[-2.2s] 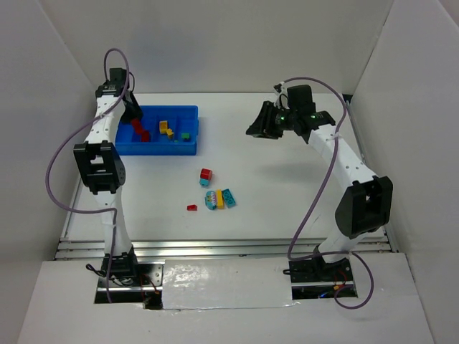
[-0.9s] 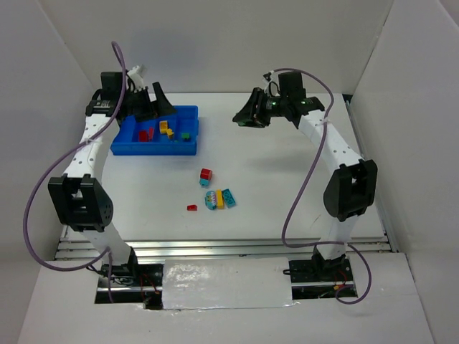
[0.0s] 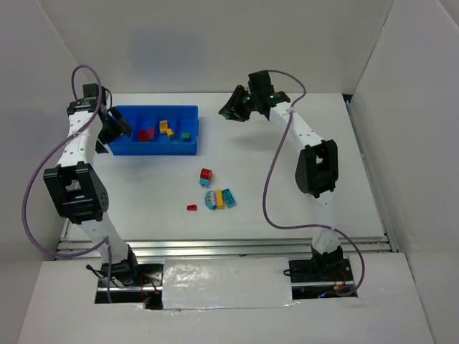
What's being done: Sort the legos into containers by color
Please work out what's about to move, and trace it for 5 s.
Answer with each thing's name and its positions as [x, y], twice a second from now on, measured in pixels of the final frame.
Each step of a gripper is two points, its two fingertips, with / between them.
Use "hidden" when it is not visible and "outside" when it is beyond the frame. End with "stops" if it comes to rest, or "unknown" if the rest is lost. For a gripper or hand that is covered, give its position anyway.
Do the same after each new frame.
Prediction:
green square brick: [226, 116] [190, 120] [188, 118] [188, 126] stops
red rounded flower brick: [206, 174] [206, 174] [206, 174] [206, 174] [206, 174] [206, 174] [206, 174] [205, 174] [219, 168] [241, 141] [239, 118]
small teal square brick: [204, 183] [204, 183] [204, 183] [204, 183] [204, 183] [204, 183] [204, 183] [204, 183] [216, 175] [235, 147] [233, 125]
robot's left gripper: [109, 151]/[129, 137] [116, 162]/[136, 148] [114, 161]/[135, 147] [115, 163]/[137, 150] [119, 159]/[140, 147] [120, 161]/[141, 148] [121, 162]/[142, 149] [121, 163]/[142, 150] [127, 159]/[147, 147] [194, 130]/[204, 121] [223, 125]/[226, 116]
robot's right gripper: [220, 114]/[225, 118] [184, 118]/[189, 123] [179, 113]/[188, 120] [178, 113]/[190, 123] [203, 114]/[223, 121] [201, 158]/[224, 159] [199, 169]/[219, 170] [199, 175]/[211, 176] [215, 167]/[222, 170] [242, 124]/[246, 128] [239, 105]/[241, 108]

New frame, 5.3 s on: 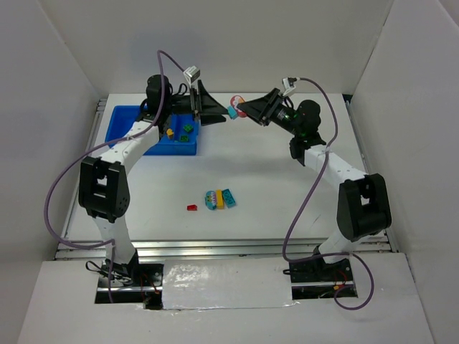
red rounded flower brick: [239, 106] [233, 103] [240, 107] [253, 110] [256, 111] [251, 115] [243, 114] [241, 110] [236, 114] [233, 117] [213, 106]
small teal square brick: [232, 113] [227, 111] [213, 115] [150, 102] [117, 127] hidden hidden hidden hidden hidden hidden
robot's left gripper: [226, 120]/[228, 111] [228, 112]/[227, 108] [216, 115]/[216, 112] [137, 100]/[143, 95] [109, 129]/[117, 124] [119, 128]/[137, 116] [219, 105]/[225, 100] [233, 110]/[231, 106] [231, 109]/[235, 106] [233, 112]/[234, 112] [226, 109]/[228, 108]
robot's right gripper: [238, 104]/[239, 107] [232, 102]/[233, 104] [237, 105]/[238, 108] [251, 110]/[254, 113] [253, 110]/[257, 113] [249, 114]/[253, 117] [241, 114]/[242, 116] [240, 109]/[240, 111] [237, 109]/[237, 111] [232, 116]/[232, 117] [230, 114]/[230, 118]

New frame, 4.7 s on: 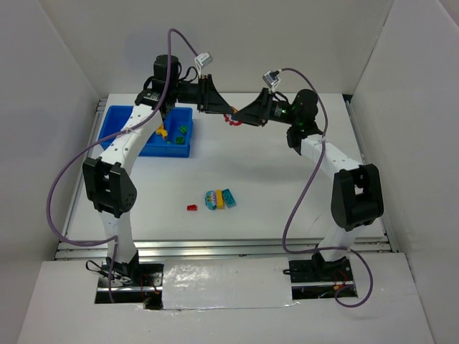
red rounded flower brick: [233, 117] [203, 101] [131, 112] [134, 131] [131, 139] stops
small red brick: [192, 208] [192, 208] [192, 208] [192, 208] [192, 208] [192, 208] [192, 208] [192, 208] [192, 207] [187, 199] [151, 141]
robot's left gripper: [233, 112]/[234, 111] [198, 96]/[202, 94] [123, 110]/[131, 106] [118, 118]/[137, 108] [150, 116]/[172, 111] [177, 185]/[200, 186] [179, 200]/[202, 198] [181, 209]/[199, 207] [184, 209]/[198, 208] [183, 205]/[192, 205] [141, 128]/[149, 123]
robot's right gripper: [231, 116]/[231, 117] [229, 116]/[234, 121] [236, 125]/[250, 133] [236, 127]/[251, 135] [240, 132]/[258, 141] [251, 144]/[270, 153] [249, 152]/[267, 161] stops

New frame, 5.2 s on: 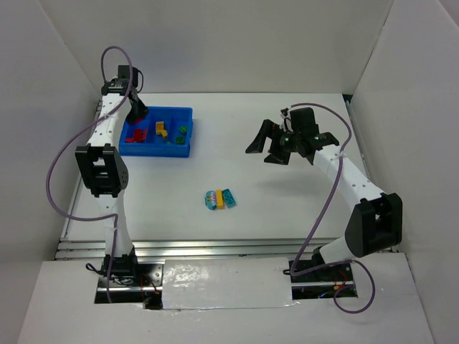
small red brick: [138, 120] [134, 128] [132, 135] hidden hidden hidden hidden hidden [132, 135] hidden hidden
long teal brick: [229, 198] [229, 198] [229, 198] [229, 198] [229, 198] [229, 198] [229, 198] [228, 184] [225, 162] [210, 136] [198, 134]
robot's left gripper: [134, 123]/[142, 118] [126, 126]/[138, 117] [130, 123]/[148, 112] [153, 142]/[177, 136] [144, 142]/[168, 136] [141, 142]/[166, 136] [143, 142]/[167, 137] [150, 141]/[174, 136] [175, 130]/[195, 124] [204, 137]/[219, 129] [211, 136]/[215, 133]
robot's right gripper: [247, 151]/[264, 160] [246, 148]/[263, 156] [241, 148]/[260, 155] [223, 184]/[240, 181] [222, 197]/[236, 193] [228, 205]/[241, 201] [227, 204]/[234, 201] [229, 200]/[236, 198] [221, 164]/[228, 164] [208, 141]/[214, 142] [206, 137]/[222, 142]

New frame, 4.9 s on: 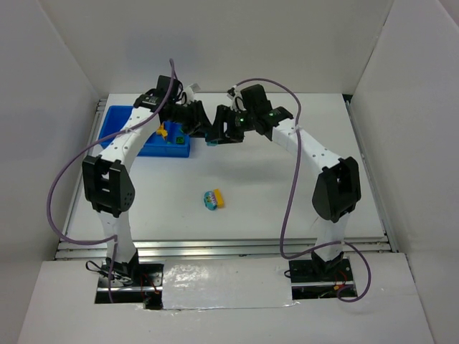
long teal brick: [210, 136] [126, 118] [103, 110] [110, 112] [117, 115] [120, 133] [120, 135] hidden hidden hidden [120, 135]
teal oval printed brick: [210, 200] [210, 200] [210, 200] [210, 200] [210, 200] [210, 200] [210, 200] [211, 200] [216, 195] [227, 172] [236, 139]
long yellow brick: [219, 198] [219, 198] [219, 198] [219, 198] [219, 198] [219, 198] [219, 198] [219, 197] [224, 192] [235, 171] [245, 139]
robot's left gripper: [212, 136]/[217, 134] [124, 118]/[129, 114] [92, 106]/[98, 102] [105, 107]/[111, 104] [112, 112]/[118, 110] [101, 120]/[120, 114] [110, 106]/[130, 94] [127, 140]/[147, 127] [129, 147]/[149, 134] [164, 130]/[184, 120] [214, 132]/[229, 123]
robot's right gripper: [206, 139]/[219, 142] [225, 146]/[242, 152] [231, 147]/[249, 151] [236, 152]/[254, 157] [241, 153]/[258, 161] [241, 148]/[258, 158] [210, 168]/[231, 165] [199, 196]/[220, 188] [210, 203]/[225, 197] [224, 168]/[240, 168] [231, 138]/[246, 141]

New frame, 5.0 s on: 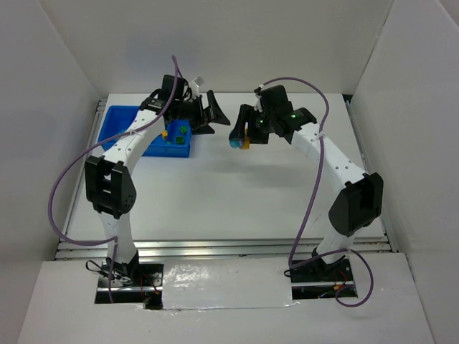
robot's left gripper: [214, 132]/[229, 123] [225, 135]/[238, 127] [225, 135]/[239, 127] [224, 135]/[237, 127] [227, 136]/[237, 130] [232, 139]/[235, 137] [232, 142]/[237, 140] [234, 138]/[238, 136] [237, 135]/[240, 133] [241, 129]/[242, 128] [237, 130]/[238, 130]
robot's right gripper: [231, 138]/[246, 141] [234, 139]/[248, 142] [227, 139]/[242, 143] [226, 139]/[240, 144] [226, 140]/[240, 144] [227, 146]/[241, 145] [224, 149]/[243, 147] [243, 138]/[256, 140] [250, 136]/[255, 139] [244, 136]/[244, 137] [244, 136]/[244, 137]

